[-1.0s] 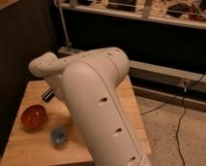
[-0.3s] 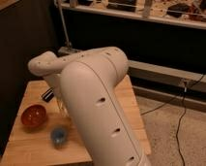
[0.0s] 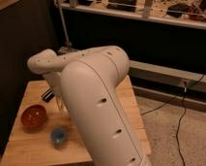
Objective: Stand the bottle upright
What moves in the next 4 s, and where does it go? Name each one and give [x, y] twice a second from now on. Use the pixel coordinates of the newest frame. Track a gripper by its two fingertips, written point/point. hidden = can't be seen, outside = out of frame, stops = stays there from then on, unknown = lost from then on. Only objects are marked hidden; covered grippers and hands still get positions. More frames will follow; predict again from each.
robot's right gripper: [64, 114]/[83, 99] [57, 104]/[79, 92] [58, 95]/[80, 86] stops

